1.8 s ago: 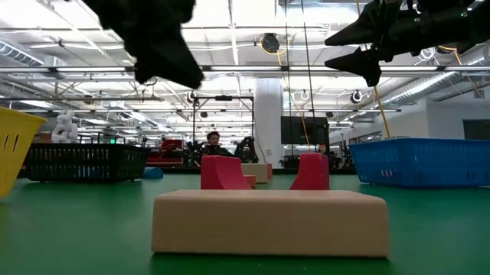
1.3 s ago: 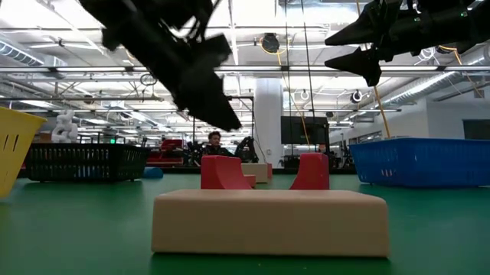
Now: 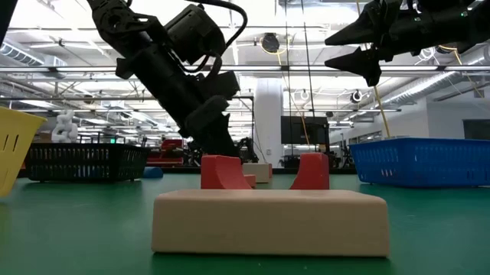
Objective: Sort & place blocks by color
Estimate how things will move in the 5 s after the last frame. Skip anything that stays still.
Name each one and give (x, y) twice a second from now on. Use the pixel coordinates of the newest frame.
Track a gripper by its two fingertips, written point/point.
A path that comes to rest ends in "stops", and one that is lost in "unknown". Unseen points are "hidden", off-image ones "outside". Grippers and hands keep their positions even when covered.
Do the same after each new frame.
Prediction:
tan rectangular block: (255, 173) (255, 173) (257, 168) (267, 142) (277, 115) (289, 78) (292, 67) (294, 61) (292, 64) (289, 74) (286, 83)
robot's left gripper: (233, 162)/(240, 164) (232, 163)/(238, 166) (237, 170)/(242, 174) (241, 168)/(244, 170) (264, 113)/(268, 108) (278, 78)/(282, 74) (280, 71)/(284, 68) (282, 65)/(286, 61) (281, 69)/(284, 66) (276, 83)/(279, 81) (274, 87)/(277, 86)
robot's right gripper: (326, 47)/(326, 67) (326, 47)/(326, 67) (326, 47)/(326, 67) (326, 47)/(326, 67) (326, 47)/(326, 67) (326, 17)/(323, 43) (325, 17)/(323, 43) (311, 32)/(310, 62) (298, 49)/(300, 80) (283, 60)/(287, 93) (275, 77)/(278, 96)

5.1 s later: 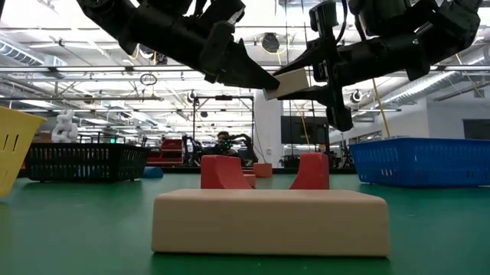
tan rectangular block: (286, 84) (290, 78) (318, 57) hidden hidden hidden hidden hidden hidden hidden hidden
robot's left gripper: (274, 88)/(276, 87) (272, 87)/(280, 82) (252, 105)/(265, 106) (233, 122)/(247, 125) (223, 131)/(236, 134) (219, 136)/(231, 140) (217, 137)/(230, 141) (225, 143)/(235, 146) (222, 156)/(233, 158) (224, 172)/(234, 173) (227, 178)/(232, 178)
robot's right gripper: (275, 79)/(278, 95) (279, 76)/(282, 92) (307, 55)/(309, 71) (360, 21)/(367, 45) outside outside outside outside outside/(338, 24) (319, 7)/(318, 54) (315, 12)/(314, 58)

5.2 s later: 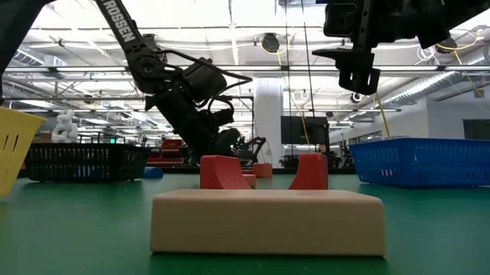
flat red block: (234, 175) (234, 141) hidden hidden hidden hidden hidden hidden hidden hidden hidden
robot's left gripper: (227, 178)/(233, 178) (227, 144)/(229, 141) (94, 98)/(90, 83) outside outside outside outside (165, 17)/(150, 3) (175, 16)/(163, 3) (172, 26)/(160, 15) (171, 27)/(159, 16)
robot's right gripper: (316, 12)/(313, 58) (299, 47)/(299, 81) (283, 80)/(290, 97) (270, 107)/(280, 119) (268, 112)/(279, 124) (269, 114)/(280, 125) (270, 110)/(282, 121) (258, 123)/(273, 131) (260, 156)/(276, 159) (256, 170)/(271, 173) (259, 171)/(266, 173)

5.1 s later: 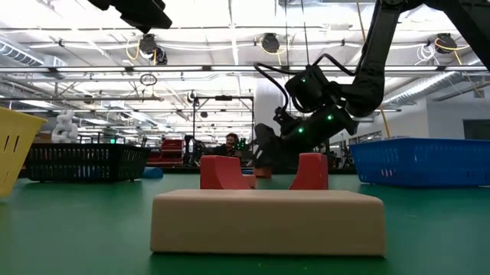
orange cube block: (263, 170) (275, 141) (326, 119) (394, 110) hidden hidden hidden hidden hidden hidden hidden
blue cylinder block: (152, 173) (152, 173) (152, 173) (152, 173) (152, 173) (152, 173) (153, 173) (159, 173) (165, 173) stops
robot's left gripper: (171, 27)/(159, 16) (170, 28)/(158, 17) (171, 28)/(159, 16) (172, 29)/(160, 17) (179, 47)/(171, 38) (171, 94)/(173, 93) (147, 148)/(154, 150) (149, 165)/(155, 168) (154, 164)/(160, 166) (156, 164)/(164, 165) (167, 162)/(178, 161)
robot's right gripper: (258, 171)/(264, 173) (257, 134)/(262, 138) (299, 91)/(305, 100) (378, 115)/(387, 123) (404, 126)/(416, 134) (397, 122)/(419, 136) (394, 122)/(415, 136) (390, 123)/(410, 136) (385, 125)/(403, 137) stops

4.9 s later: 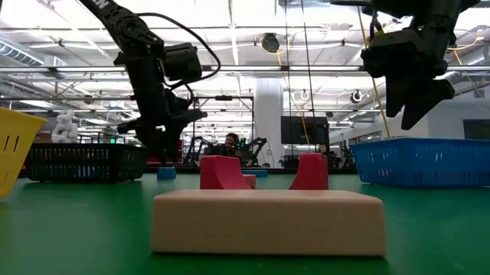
blue cylinder block: (166, 173) (166, 173) (166, 173) (166, 173) (166, 173) (166, 173) (168, 166) (164, 150) (137, 146) (110, 142) hidden
robot's left gripper: (164, 163)/(175, 162) (167, 161)/(178, 159) (167, 161)/(179, 159) (160, 162)/(172, 162) (161, 160)/(174, 159) (156, 176)/(178, 176) (164, 176)/(174, 177) (176, 132)/(185, 129) (116, 120)/(125, 118) (101, 136)/(114, 135) (123, 130)/(137, 128)
robot's right gripper: (386, 125)/(402, 137) (388, 126)/(400, 137) (388, 125)/(400, 137) (386, 124)/(398, 136) (345, 95)/(357, 116) (310, 53)/(320, 82) (308, 48)/(317, 78) stops

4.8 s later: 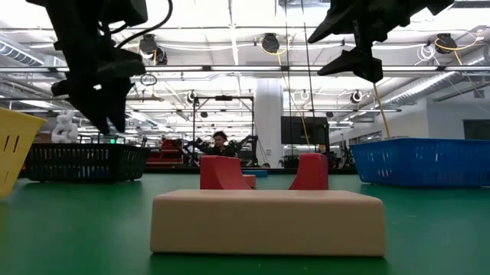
small orange block: (246, 182) (246, 182) (246, 182) (246, 182) (246, 182) (246, 182) (251, 170) (263, 142) (275, 113) (288, 86) (301, 63)
robot's left gripper: (107, 134)/(122, 133) (163, 117)/(175, 109) (212, 108)/(216, 100) (247, 143)/(245, 144) (241, 170)/(237, 179) (240, 176)/(231, 184) (238, 179)/(231, 182) (246, 169)/(243, 173) (266, 130)/(269, 134) (284, 78)/(291, 77) (298, 57)/(306, 54)
robot's right gripper: (308, 49)/(317, 78) (308, 49)/(317, 78) (308, 49)/(317, 78) (308, 49)/(317, 78) (308, 49)/(317, 78) (308, 49)/(317, 78) (308, 49)/(317, 78) (308, 49)/(317, 78) (308, 49)/(317, 78) (303, 43)/(314, 74) (297, 40)/(308, 70)

